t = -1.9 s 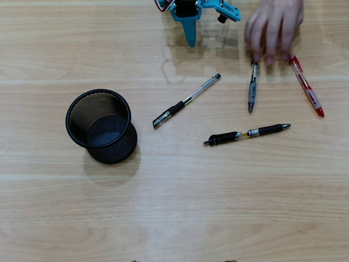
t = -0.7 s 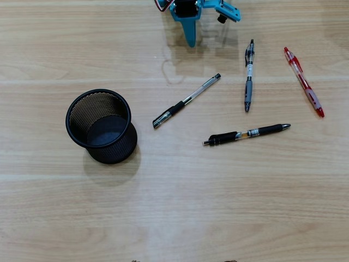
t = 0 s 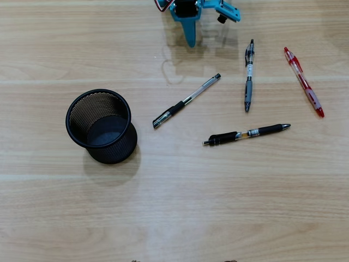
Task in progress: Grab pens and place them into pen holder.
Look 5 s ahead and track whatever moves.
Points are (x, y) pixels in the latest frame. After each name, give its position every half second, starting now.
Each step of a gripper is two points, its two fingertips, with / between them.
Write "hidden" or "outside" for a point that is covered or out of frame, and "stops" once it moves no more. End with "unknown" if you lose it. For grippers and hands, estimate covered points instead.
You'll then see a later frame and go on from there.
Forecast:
clear pen with cap and black grip: (187, 101) (187, 101) (187, 101) (189, 102) (191, 109) (109, 90) (90, 108) (81, 114) (86, 121) stops
gripper: (192, 46)/(192, 47) (193, 58)/(179, 62) (200, 104)/(183, 102) (195, 109)/(185, 106) (192, 112)/(189, 111) (121, 108)/(117, 108) (90, 116)/(85, 114) (83, 118)/(77, 117) (89, 116)/(81, 114) (219, 101)/(215, 106) (255, 115)/(258, 127)

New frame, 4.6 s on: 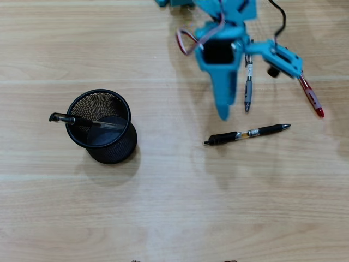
black retractable pen: (246, 134) (246, 134) (246, 134) (246, 133) (234, 127) (192, 120) (103, 123) (85, 126) (89, 130) stops
gripper: (232, 108)/(229, 117) (258, 114)/(261, 125) (262, 118)/(265, 130) (263, 129)/(264, 134) (270, 133)/(270, 136) (197, 127)/(192, 128) (95, 129)/(89, 128) (84, 130)/(76, 127) (157, 103)/(147, 103) (255, 73)/(237, 78) (260, 83)/(243, 87)

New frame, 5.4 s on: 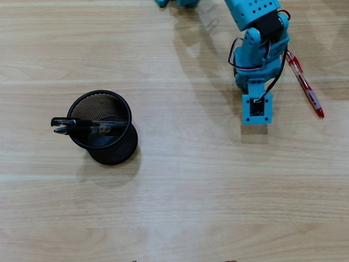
pen with grey grip: (249, 76) (160, 86) (107, 100) (96, 119) (85, 136) stops
red pen: (304, 82) (304, 82) (304, 82) (304, 82) (304, 82) (304, 82) (304, 82) (283, 85) (206, 94) (100, 103) (74, 119)
gripper: (251, 89)/(248, 89) (229, 114)/(225, 115) (110, 107)/(105, 106) (92, 125)/(87, 124) (98, 120)/(89, 118) (301, 76)/(286, 83) (326, 70)/(314, 79) (321, 75)/(312, 82) (294, 110)/(290, 112) (62, 101)/(57, 99) (78, 129)/(74, 127)

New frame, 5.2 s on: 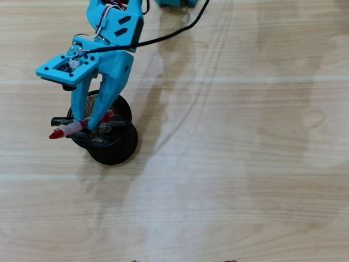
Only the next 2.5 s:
red pen: (81, 125) (91, 134) (97, 140) stops
gripper: (85, 129)/(81, 128) (95, 120)/(85, 117) (119, 90)/(118, 90) (168, 11)/(166, 11) (181, 37)/(180, 38) (183, 46)/(183, 46)

